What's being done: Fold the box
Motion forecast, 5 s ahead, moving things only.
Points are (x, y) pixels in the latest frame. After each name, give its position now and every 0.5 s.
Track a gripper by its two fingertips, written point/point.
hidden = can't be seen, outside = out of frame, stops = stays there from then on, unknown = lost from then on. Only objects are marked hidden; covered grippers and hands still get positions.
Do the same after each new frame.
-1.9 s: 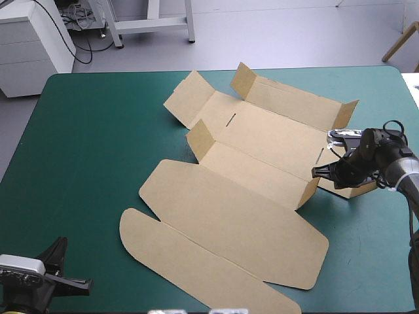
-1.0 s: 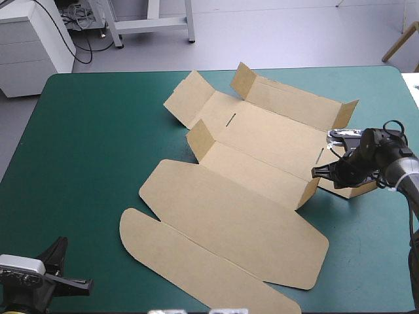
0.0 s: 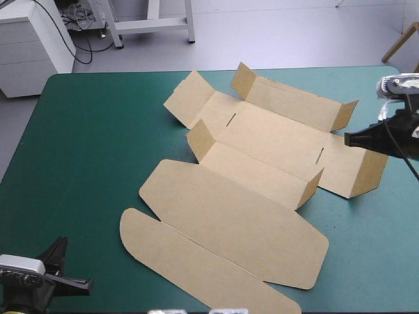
brown cardboard box: (244, 186) (244, 186) (244, 186) (244, 186) (244, 186) (244, 187) (242, 195) (235, 203) (216, 215) (216, 210) (215, 206)
right gripper: (371, 132)/(378, 133) (346, 147)/(370, 152) (322, 162)/(362, 171) (307, 175)/(346, 187) (293, 188)/(328, 202) (303, 189)/(305, 191) (292, 170)/(294, 172) (270, 156)/(272, 157) (222, 157)/(222, 153) (219, 156)/(219, 141) (216, 150)/(218, 124)

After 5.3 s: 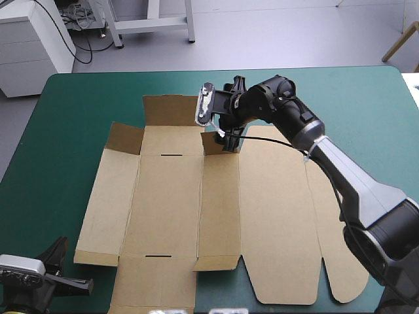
left gripper: (60, 237)/(65, 238) (60, 237)/(65, 238) (45, 235)/(80, 240) (26, 210)/(70, 215) (50, 185)/(80, 182) (74, 173)/(84, 171) (90, 190)/(84, 196) (111, 204)/(101, 210) (119, 207)/(107, 212) (126, 209)/(113, 213) (117, 212)/(114, 215)
right gripper: (216, 139)/(221, 105) (233, 124)/(253, 96) (245, 119)/(276, 96) (276, 148)/(313, 130) (316, 197)/(335, 188) (342, 233)/(347, 231) (344, 239)/(349, 237) stops

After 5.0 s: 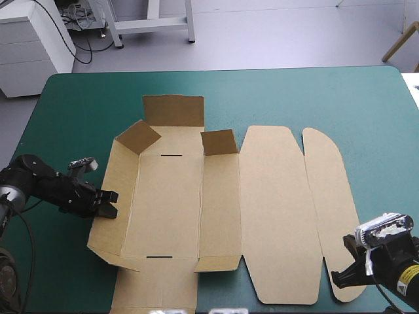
brown cardboard box: (220, 206) (219, 202) (218, 198) (221, 200) (229, 208) (232, 213) (230, 217) (230, 218) (229, 218) (232, 220) (234, 222)
left gripper: (117, 213)/(114, 215) (117, 193)/(114, 195) (134, 144)/(131, 142) (167, 129)/(165, 125) (203, 132)/(203, 128) (206, 141)/(205, 137) (205, 150)/(205, 145) (205, 152)/(205, 147) (204, 152)/(204, 147) (207, 156)/(207, 151) (209, 159)/(209, 154)
right gripper: (344, 238)/(348, 235) (343, 238)/(348, 236) (340, 240)/(344, 237) (340, 239)/(344, 237) (340, 239)/(344, 237) (340, 239)/(344, 237) (340, 239)/(344, 236) (338, 238)/(346, 235) (323, 236)/(362, 223) (315, 176)/(360, 163) (309, 120)/(358, 108)

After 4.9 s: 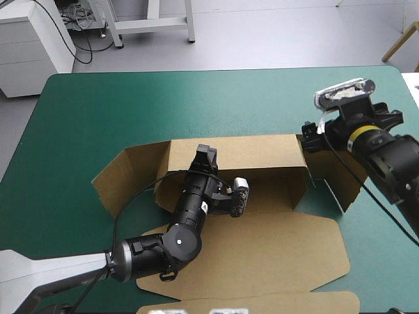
brown cardboard box: (234, 222) (234, 222) (234, 222) (234, 222) (233, 221) (229, 216) (225, 216) (223, 217) (222, 216) (217, 215) (211, 216)
left gripper: (209, 159)/(209, 154) (209, 159)/(209, 154) (209, 159)/(209, 154) (209, 159)/(209, 154) (208, 157)/(208, 152) (203, 150)/(203, 145) (202, 149)/(202, 145) (202, 149)/(202, 145) (202, 149)/(202, 144) (200, 148)/(200, 143) (197, 147)/(197, 143)
right gripper: (308, 124)/(358, 110) (313, 122)/(358, 114) (317, 133)/(358, 128) (323, 147)/(364, 141) (319, 140)/(361, 135) (313, 127)/(354, 124) (316, 151)/(356, 150) (297, 172)/(318, 171) (272, 181)/(275, 178) (268, 176)/(271, 174) (271, 173)/(275, 171)

